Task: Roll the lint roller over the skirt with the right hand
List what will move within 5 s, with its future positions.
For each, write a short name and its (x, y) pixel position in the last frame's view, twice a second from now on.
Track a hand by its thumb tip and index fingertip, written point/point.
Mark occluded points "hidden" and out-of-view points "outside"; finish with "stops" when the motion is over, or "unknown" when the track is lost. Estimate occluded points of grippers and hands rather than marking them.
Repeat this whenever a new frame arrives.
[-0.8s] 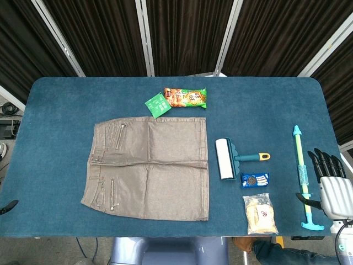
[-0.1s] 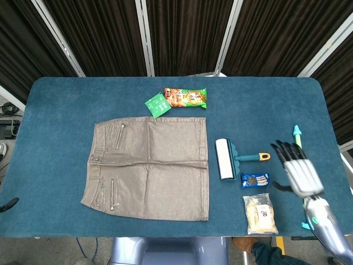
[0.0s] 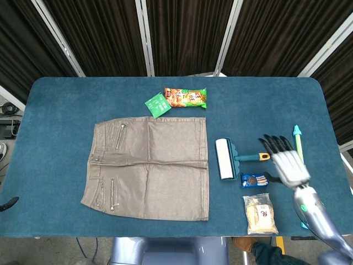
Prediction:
teal lint roller: (234, 158) (234, 158) (234, 158) (233, 157) (226, 152) (206, 155) (180, 176) (187, 176) (201, 168) (193, 176) (174, 191)
left robot hand: (19, 198)/(0, 157) (18, 194)/(0, 155) (19, 194)/(0, 154) (19, 194)/(0, 154) (20, 194)/(0, 154) (20, 194)/(0, 154) (19, 194)/(0, 154) (20, 195)/(3, 154) (22, 195)/(7, 153) (23, 195)/(9, 152) (21, 195)/(4, 153)
right robot hand: (264, 173)/(259, 139) (240, 167)/(228, 138) (242, 161)/(233, 141) (243, 155)/(236, 144) (242, 149)/(235, 146) (224, 147)/(215, 147) (194, 159)/(185, 165) (199, 155)/(191, 166) (212, 147)/(205, 159) (201, 154)/(196, 166) (179, 168)/(175, 180)

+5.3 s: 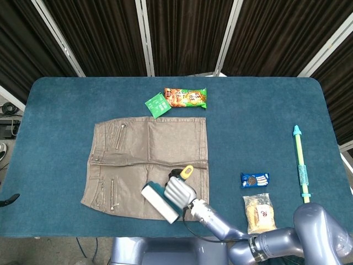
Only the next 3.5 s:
teal lint roller: (165, 198) (194, 176) (198, 177) (177, 198) (199, 181) (230, 161) (239, 157) (240, 157)
left robot hand: (20, 194)/(0, 153) (22, 195)/(8, 152) (24, 195)/(11, 152) (22, 195)/(9, 153) (23, 196)/(9, 153) (26, 196)/(14, 154) (27, 197)/(15, 154) (25, 199)/(12, 155)
right robot hand: (170, 174)/(167, 186) (201, 153)/(196, 164) (205, 155)/(200, 167) (180, 174)/(177, 186) (205, 158)/(200, 169) (242, 138)/(233, 146) (260, 134)/(244, 133) (267, 140)/(254, 130)

